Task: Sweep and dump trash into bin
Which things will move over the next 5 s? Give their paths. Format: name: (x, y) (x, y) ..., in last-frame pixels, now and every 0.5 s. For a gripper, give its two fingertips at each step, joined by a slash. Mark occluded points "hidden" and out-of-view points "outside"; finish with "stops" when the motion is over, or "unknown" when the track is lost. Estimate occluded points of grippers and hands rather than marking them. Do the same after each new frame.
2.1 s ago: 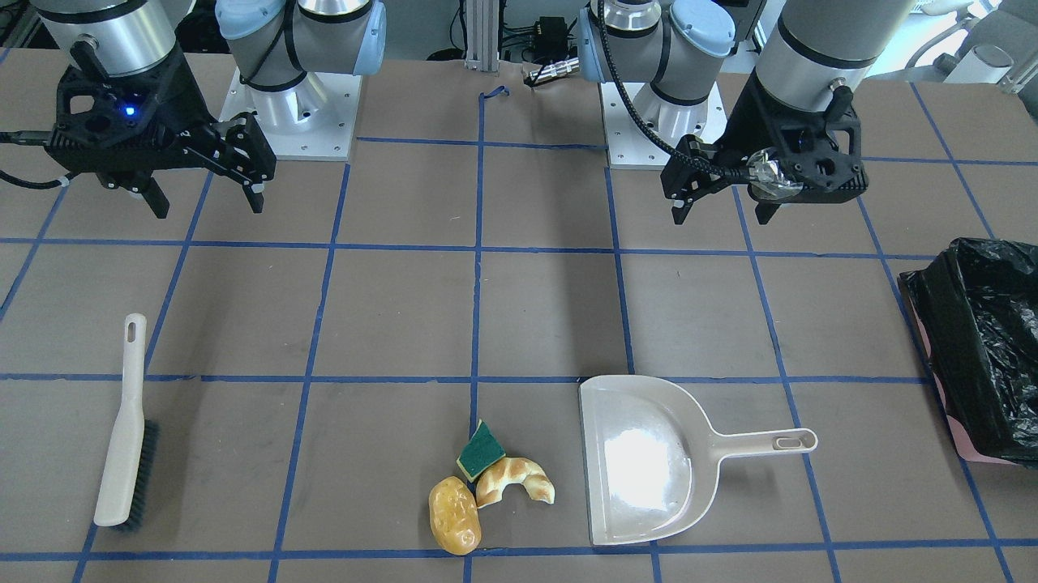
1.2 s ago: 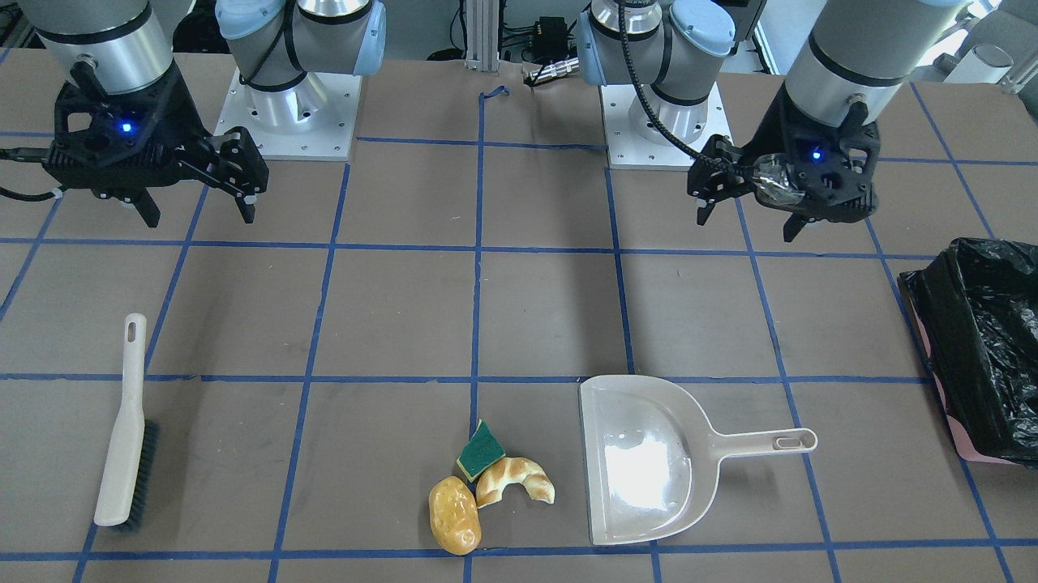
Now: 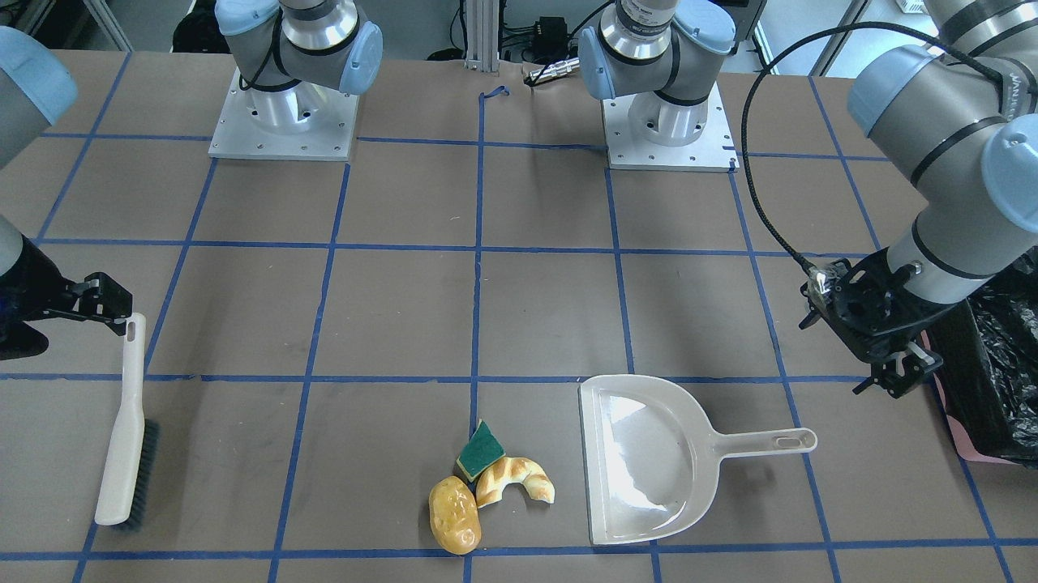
white hand brush: (127, 437) (127, 437) (127, 437) (127, 437) (128, 440) (130, 443) (132, 447) (177, 463) (250, 486) (311, 483) (372, 478)
robot's left gripper: (854, 388)/(804, 329) (839, 426)/(791, 370) (806, 448)/(782, 391) (785, 457)/(770, 400) (782, 461)/(766, 401) (776, 464)/(757, 401) (774, 462)/(752, 401) (771, 461)/(751, 404) (764, 455)/(751, 415) (758, 447)/(751, 425) (757, 448)/(750, 427)
robot's right gripper: (122, 331)/(39, 342) (156, 342)/(84, 356) (168, 346)/(100, 359) (170, 347)/(106, 359) (164, 350)/(115, 358) (151, 355)/(132, 357) (152, 357)/(133, 359) (188, 371)/(168, 373) (277, 394)/(258, 395) (359, 391)/(340, 392) (405, 378)/(387, 378)

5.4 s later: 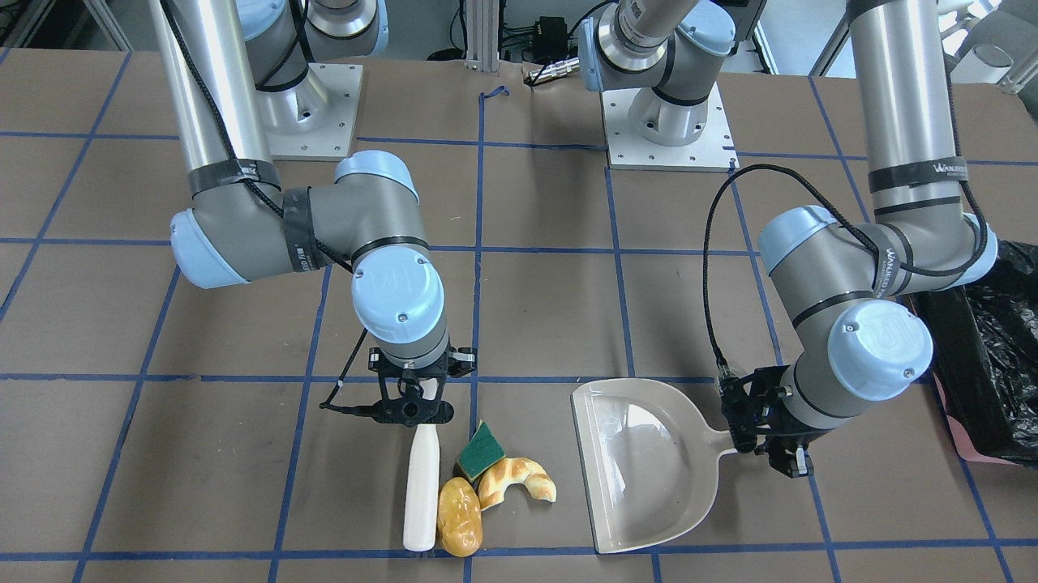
white hand brush: (422, 475) (491, 460) (559, 443) (610, 424) (610, 415) (575, 431) (515, 476) (472, 526) (470, 553) (493, 564) (508, 566)
green and yellow sponge: (480, 450) (529, 435) (587, 422) (646, 416) stops
croissant: (517, 479) (550, 474) (596, 468) (653, 465) stops
golden oval bread roll: (459, 517) (523, 532) (569, 544) stops
robot's right gripper: (440, 376)/(423, 376) (500, 372)/(483, 372) (569, 356)/(552, 356) (623, 332)/(606, 332) (637, 314)/(619, 313) (599, 330)/(581, 328) (531, 369)/(512, 368) (481, 404)/(462, 404) (466, 432)/(446, 435) (470, 446)/(452, 452) (477, 462)/(459, 468)

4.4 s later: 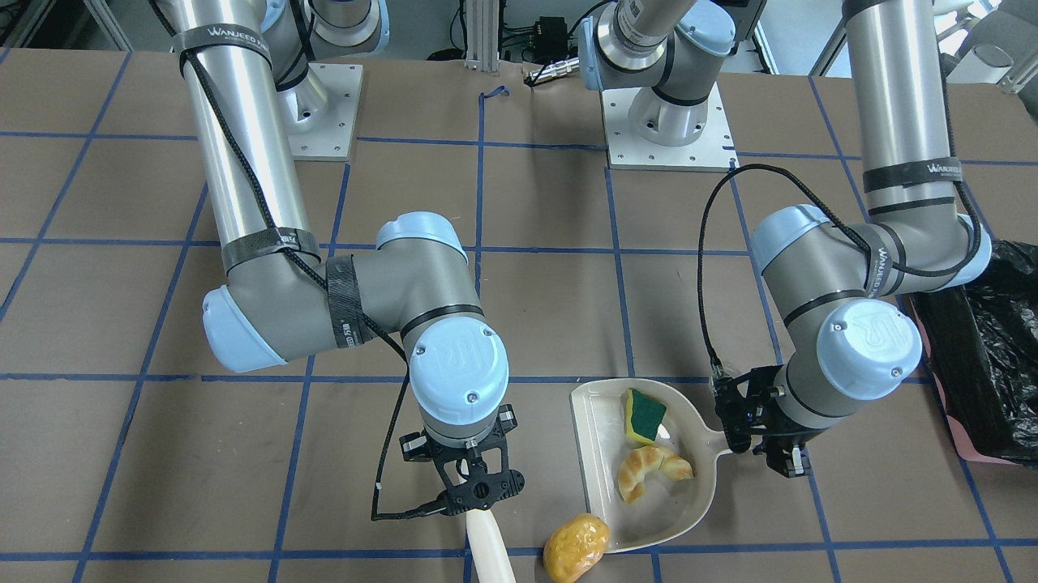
white hand brush: (491, 564) (506, 566) (526, 557) (555, 526) (585, 495) (598, 477) (571, 486) (551, 481) (530, 475) (545, 462) (576, 447)
green and yellow sponge: (644, 415) (644, 415) (642, 415) (637, 415) (633, 415) (628, 414) stops
croissant: (652, 468) (652, 468) (653, 465) (657, 457) (661, 449) stops
golden oval bread roll: (576, 547) (576, 547) (582, 538) (600, 510) (618, 482) (619, 463) (584, 467) (582, 469) (581, 471) (592, 473) (610, 476)
robot's right gripper: (470, 445)/(451, 450) (476, 461)/(457, 467) (501, 451)/(483, 458) (536, 425)/(519, 432) (569, 390)/(552, 395) (578, 373)/(561, 377) (551, 383)/(533, 386) (541, 378)/(523, 382) (523, 372)/(505, 374) (548, 359)/(531, 358) (593, 350)/(576, 348)

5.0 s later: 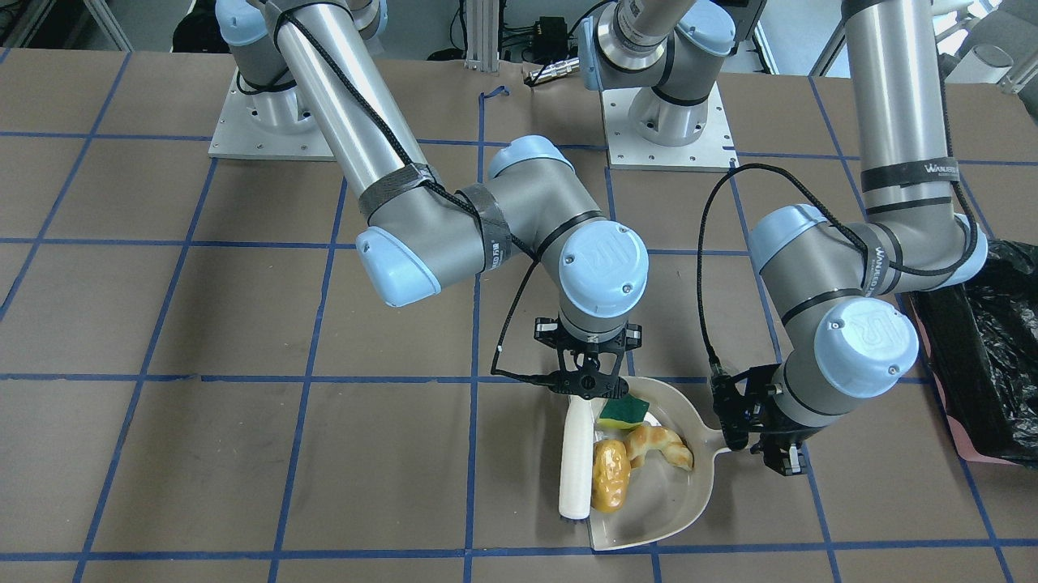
white hand brush: (576, 447) (605, 432) (594, 432) (534, 439) (389, 440) (245, 441) (145, 443) (103, 444) (110, 443) (117, 443) (122, 441)
white dustpan: (652, 458) (651, 458) (651, 460) (667, 459) (734, 448) (800, 437) (893, 395) (1009, 320) (1020, 303) (1030, 287) (1036, 275)
green and yellow sponge: (623, 413) (636, 408) (639, 407) (650, 405) (711, 394) (772, 382) (866, 343) (991, 275) hidden hidden hidden
croissant: (657, 445) (659, 447) (657, 447) (668, 444) (733, 432) (798, 420) (894, 380) (1018, 313) hidden hidden hidden
golden oval bread roll: (610, 476) (646, 489) (662, 492) (680, 486) (754, 475) (828, 463) (924, 420) (1036, 343) (1036, 338) stops
robot's left gripper: (755, 449)/(748, 427) (753, 449)/(747, 428) (754, 450)/(747, 429) (756, 451)/(750, 429) (775, 455)/(767, 433) (882, 440)/(870, 418) (1021, 379)/(1006, 357) outside outside outside outside
robot's right gripper: (593, 350)/(575, 348) (627, 337)/(609, 335) (628, 334)/(610, 332) (568, 345)/(550, 342) (447, 347)/(427, 345) (277, 336)/(255, 335) (165, 355)/(143, 353) (142, 354)/(123, 354) (150, 354)/(131, 354) stops

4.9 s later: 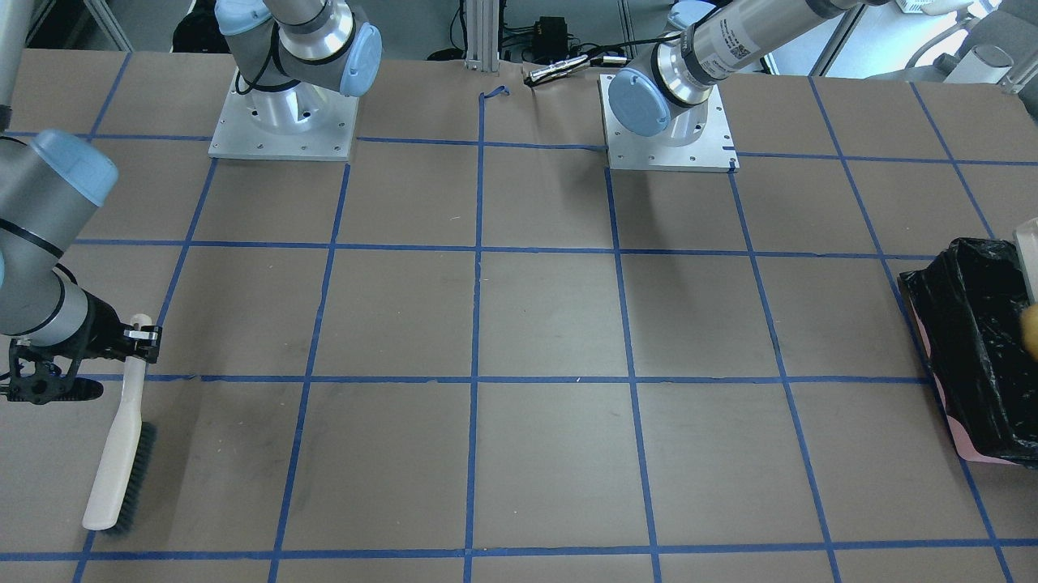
white dustpan: (1036, 275) (1036, 275) (1036, 275) hidden hidden hidden (1022, 329) (928, 377) (834, 424) (746, 468) (701, 479)
green and yellow sponge: hidden hidden (1028, 304) (1023, 320) (1018, 337) (1010, 349) (1004, 358) stops
robot's left gripper: outside outside outside outside outside outside outside outside (1022, 433)/(1011, 407) (874, 478)/(867, 452) (798, 504)/(793, 479)
robot's right gripper: (155, 358)/(135, 358) (166, 357)/(115, 357) (140, 334)/(67, 333) (102, 276)/(16, 271) (146, 260)/(55, 261) (225, 256)/(137, 266) (242, 255)/(155, 266) (267, 244)/(182, 255) (302, 233)/(220, 246) (277, 235)/(191, 242) (275, 235)/(189, 239)

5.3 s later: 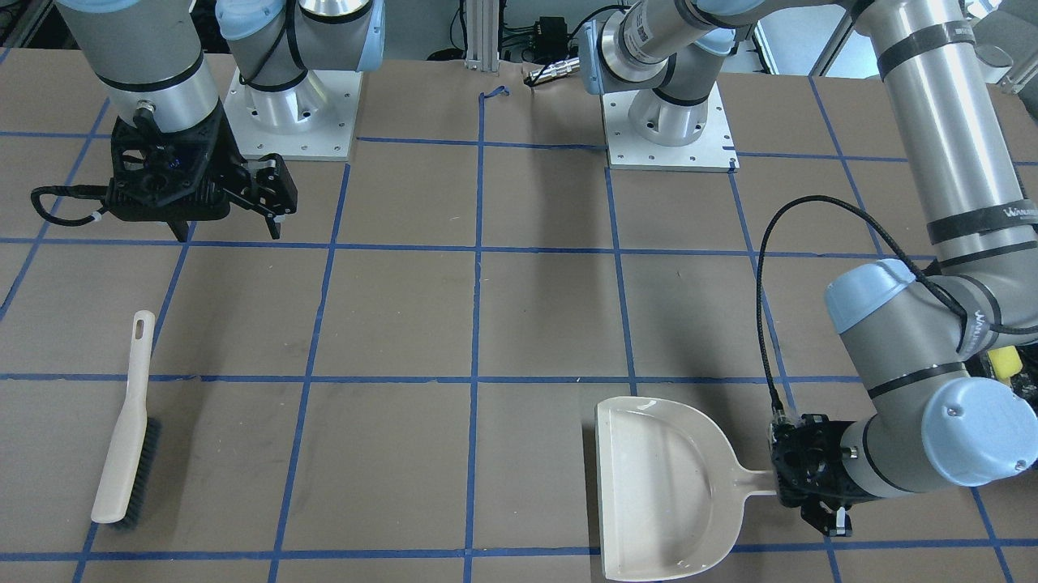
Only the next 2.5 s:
robot's left gripper: (789, 498)/(785, 473) (778, 485)/(774, 461) (785, 488)/(767, 430) (773, 441)/(743, 374) (761, 347)/(704, 289) (780, 263)/(701, 230)
robot's right gripper: (276, 235)/(191, 237) (275, 234)/(190, 235) (274, 234)/(189, 236) (275, 235)/(190, 236) (278, 234)/(193, 236) (295, 232)/(212, 237)

